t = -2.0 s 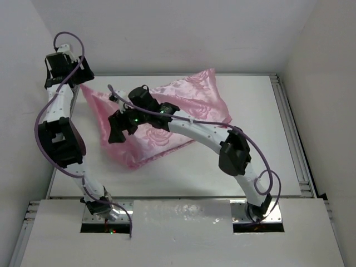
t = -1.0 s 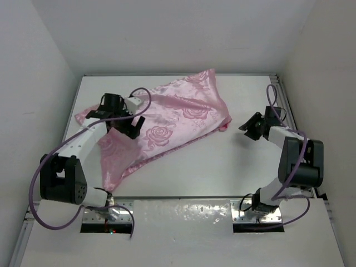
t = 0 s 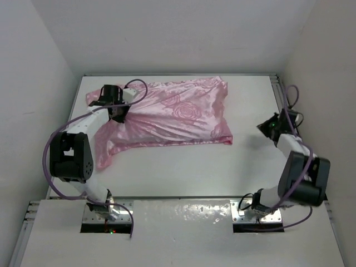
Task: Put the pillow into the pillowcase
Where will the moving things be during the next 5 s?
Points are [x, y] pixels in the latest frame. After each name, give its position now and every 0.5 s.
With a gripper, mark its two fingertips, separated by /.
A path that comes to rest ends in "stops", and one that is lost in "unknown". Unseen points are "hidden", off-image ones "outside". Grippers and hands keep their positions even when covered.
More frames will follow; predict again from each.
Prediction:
pink satin pillowcase with pillow: [160, 115] [159, 115] [159, 115] [159, 115] [161, 115] [166, 114] [169, 101] [170, 82] [168, 102] [168, 132] [157, 160]
robot's left gripper: [124, 119]/[125, 119] [107, 105]/[125, 113] [72, 155]/[93, 154] [88, 152]/[95, 152] [80, 126]/[81, 126] [49, 62]/[50, 62] [63, 50]/[64, 50] [72, 29]/[73, 29] [76, 105]/[79, 105] [51, 155]/[56, 156] [61, 117]/[78, 123]
robot's right gripper: [256, 126]/[257, 126] [243, 136]/[251, 142] [229, 143]/[237, 151] [224, 139]/[226, 141] [236, 116]/[237, 116] [260, 76]/[261, 76] [261, 51]/[262, 51] [264, 42]/[264, 42] [254, 136]/[255, 138] [255, 131]/[263, 138] [220, 129]/[233, 135]

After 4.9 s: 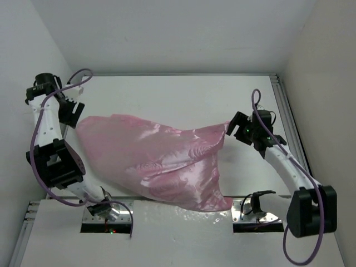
pink satin pillowcase with pillow: [157, 160] [156, 161] [156, 161] [156, 161] [156, 161] [157, 160] [166, 134] [167, 106] [154, 87] [154, 108] [164, 124]
robot's left gripper: [58, 121]/[75, 127] [79, 112]/[95, 114] [103, 119]/[109, 120] [100, 117]/[101, 117] [87, 110]/[103, 111] [99, 126]/[100, 126] [84, 92]/[85, 92] [68, 63]/[69, 63] [23, 30]/[24, 30] [20, 37]/[21, 38] [84, 89]/[84, 89]
robot's right gripper: [223, 129]/[236, 135] [227, 119]/[241, 125] [211, 131]/[225, 131] [216, 128]/[230, 125] [208, 145]/[222, 141] [214, 146]/[215, 146] [231, 97]/[231, 97] [246, 76]/[246, 76] [269, 69]/[269, 69] [287, 62]/[287, 62] [238, 87]/[239, 88]

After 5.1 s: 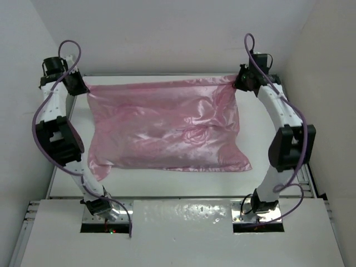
pink satin pillowcase with pillow: [166, 126] [165, 114] [165, 123] [165, 123] [165, 123] [163, 123] [161, 124] [164, 128] [166, 132] stops
robot's left gripper: [87, 91]/[88, 91] [93, 70]/[94, 70] [77, 85]/[95, 82] [58, 106]/[75, 105] [88, 163]/[106, 162] [93, 158]/[94, 158] [89, 156]/[90, 156] [89, 154]/[89, 154] [75, 159]/[89, 162] [42, 131]/[67, 131] [41, 120]/[67, 116]
robot's right gripper: [235, 85]/[236, 85] [228, 69]/[231, 70] [241, 71]/[256, 80] [242, 121]/[258, 131] [243, 140]/[256, 151] [243, 147]/[255, 158] [236, 152]/[243, 158] [247, 160]/[247, 160] [254, 159]/[260, 173] [273, 117]/[289, 132] [275, 117]/[293, 132]

